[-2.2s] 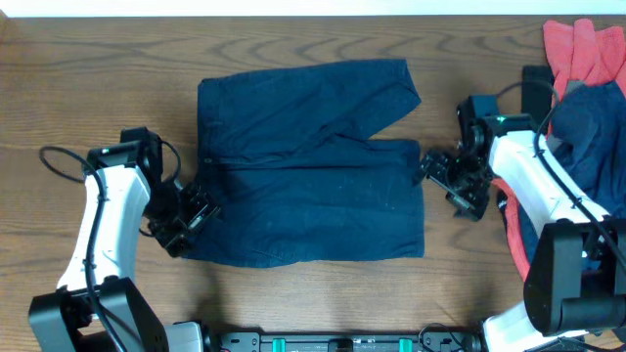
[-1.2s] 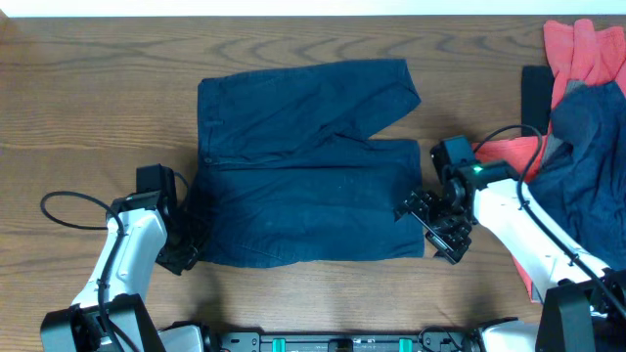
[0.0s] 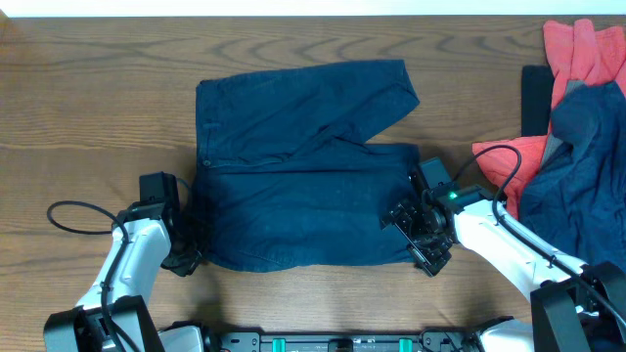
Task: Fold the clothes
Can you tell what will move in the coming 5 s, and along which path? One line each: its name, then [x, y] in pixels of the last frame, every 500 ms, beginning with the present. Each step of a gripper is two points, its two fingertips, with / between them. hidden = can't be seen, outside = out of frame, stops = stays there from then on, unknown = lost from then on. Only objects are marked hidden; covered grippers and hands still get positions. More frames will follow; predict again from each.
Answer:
navy blue shorts: [303, 168] [298, 173] [296, 175] [296, 176] [297, 172] [307, 153] [305, 151] [301, 147] [299, 146] [299, 146] [305, 152]
robot's left gripper: [203, 253]/[204, 252] [205, 266]/[205, 265] [205, 271]/[206, 270] [205, 266]/[206, 265] [201, 261]/[202, 260] [195, 197]/[195, 196] [195, 174]/[195, 173] [169, 178]/[186, 146] [170, 181]/[194, 148] [199, 197]/[222, 165] [232, 191]/[232, 191]
robot's right gripper: [385, 229]/[416, 265] [392, 235]/[417, 265] [407, 251]/[409, 254] [422, 239]/[422, 239] [448, 188]/[448, 188] [425, 86]/[425, 86] [392, 75]/[392, 75] [368, 51]/[410, 57] [401, 107]/[444, 116] [408, 154]/[450, 168] [405, 146]/[435, 152]

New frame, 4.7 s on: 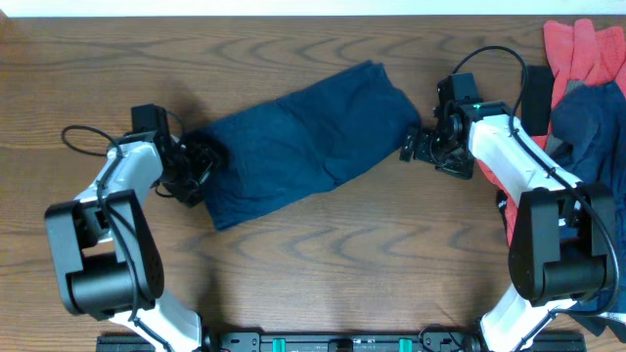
navy blue shorts: [299, 146] [308, 156] [303, 182] [291, 192] [287, 200] [317, 203] [335, 203] [351, 205] [357, 209] [360, 212] [362, 212]
robot's left gripper: [211, 191]/[227, 170] [231, 210]/[231, 209] [220, 216]/[220, 216] [206, 167]/[207, 166] [230, 173]/[231, 173] [265, 170]/[266, 170] [303, 170]/[304, 170] [352, 180]/[353, 180] [375, 194]/[399, 190] [325, 155]/[352, 148] [305, 154]/[334, 147]
robot's right gripper: [403, 156]/[444, 169] [413, 113]/[413, 113] [328, 172]/[328, 172] [265, 229]/[265, 229] [333, 169]/[333, 169] [394, 187]/[394, 187] [398, 201]/[398, 201] [399, 200]/[399, 200] [401, 205]/[401, 205] [464, 143]/[465, 144] [407, 192]/[407, 192]

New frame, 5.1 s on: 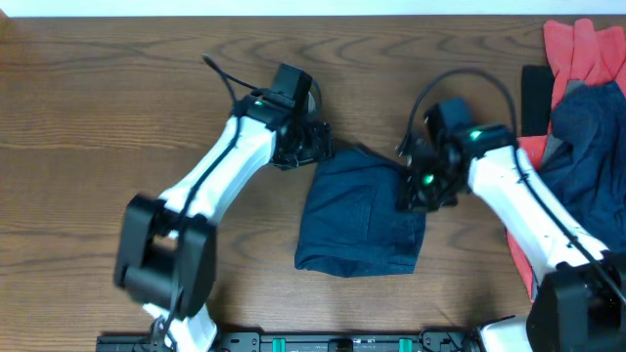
navy blue shorts: [362, 212] [363, 232] [361, 233] [360, 233] [359, 234] [363, 236] [363, 238] [363, 239] [363, 239] [366, 243] [308, 195]
robot's left gripper: [307, 159]/[335, 153] [295, 212]/[322, 203] [284, 224]/[313, 214] [291, 153]/[333, 159] [306, 185]/[341, 190] [307, 224]/[322, 224] [297, 234]/[330, 232] [302, 179]/[336, 185] [329, 186]/[361, 201] [341, 195]/[356, 201] [277, 143]/[277, 143]
robot's right gripper: [397, 208]/[397, 208] [400, 248]/[400, 248] [415, 194]/[417, 194] [426, 198]/[426, 198] [389, 250]/[389, 250] [403, 217]/[404, 217] [426, 183]/[428, 183] [428, 187]/[429, 187] [429, 194]/[430, 194] [430, 196]/[430, 196] [431, 201]/[431, 201]

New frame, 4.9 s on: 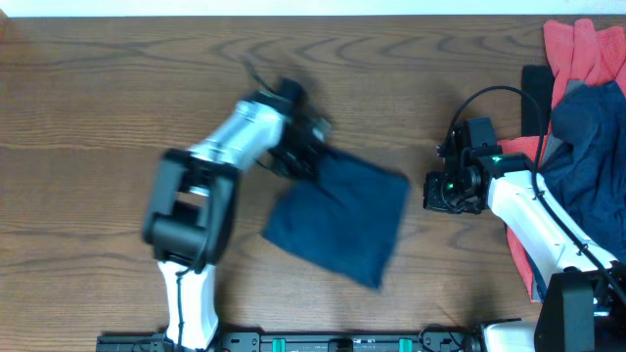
navy blue shorts: [339, 215] [183, 116] [153, 142] [155, 154] [155, 155] [148, 156] [127, 156] [114, 156] stops
robot's left gripper: [310, 173]/[311, 173] [126, 119]/[127, 118] [98, 150]/[99, 149] [103, 186]/[127, 148] [156, 123]/[199, 106] [204, 137]/[237, 129] [198, 131]/[235, 122] [185, 137]/[222, 125] [231, 149]/[270, 149] [201, 163]/[249, 163] [174, 163]/[231, 166]
robot's right gripper: [431, 201]/[431, 201] [431, 203]/[431, 203] [431, 203]/[431, 203] [408, 189]/[451, 196] [405, 158]/[448, 163] [410, 153]/[449, 158] [410, 162]/[451, 168] [411, 163]/[454, 169] [416, 144]/[461, 148] [449, 143]/[503, 149] [493, 179]/[552, 194]

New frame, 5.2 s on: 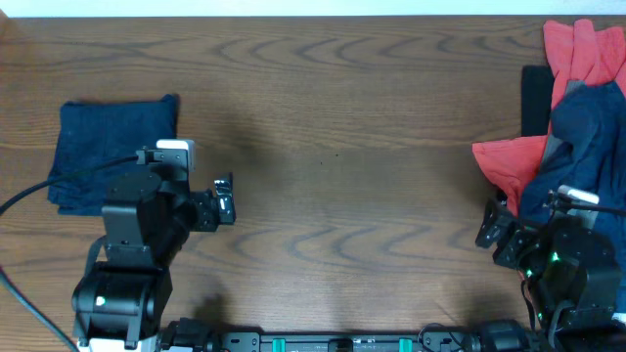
robot's left gripper: [176, 172]/[231, 175] [178, 174]/[233, 177] [179, 174]/[233, 177] [179, 174]/[233, 177] [179, 174]/[233, 177] [179, 175]/[233, 177] [179, 175]/[233, 177] [173, 204]/[228, 206] [173, 212]/[225, 213] [164, 201]/[216, 197] [164, 201]/[216, 197]
robot's right gripper: [490, 201]/[548, 217] [485, 216]/[543, 231] [482, 209]/[541, 219] [479, 205]/[536, 210] [470, 187]/[526, 188] [461, 194]/[515, 195] stops

